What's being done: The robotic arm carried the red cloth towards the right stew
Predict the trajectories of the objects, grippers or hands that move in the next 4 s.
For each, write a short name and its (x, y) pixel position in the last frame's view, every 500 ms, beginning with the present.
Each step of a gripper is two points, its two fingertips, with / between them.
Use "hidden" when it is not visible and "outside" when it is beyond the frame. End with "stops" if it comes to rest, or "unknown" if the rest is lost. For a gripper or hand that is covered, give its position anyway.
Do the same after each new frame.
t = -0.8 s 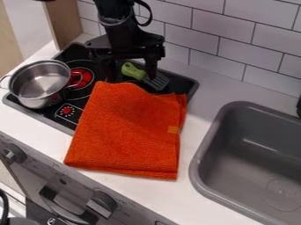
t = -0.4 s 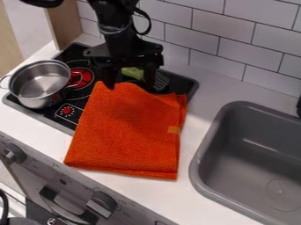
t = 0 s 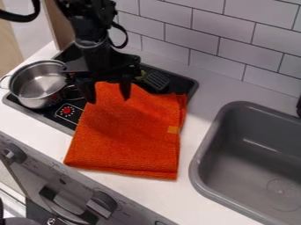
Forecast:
orange-red cloth: (130, 132) (130, 132) (131, 132) (140, 142) (144, 146) (151, 142) (154, 136) (153, 135) (151, 131)
black robot gripper: (92, 103)/(127, 100) (108, 117)/(120, 115) (113, 125)/(120, 125) (125, 134)/(132, 134) (131, 137)/(138, 138) (145, 132)/(152, 133) (149, 123)/(156, 124) (141, 113)/(162, 116) (132, 93)/(170, 96)

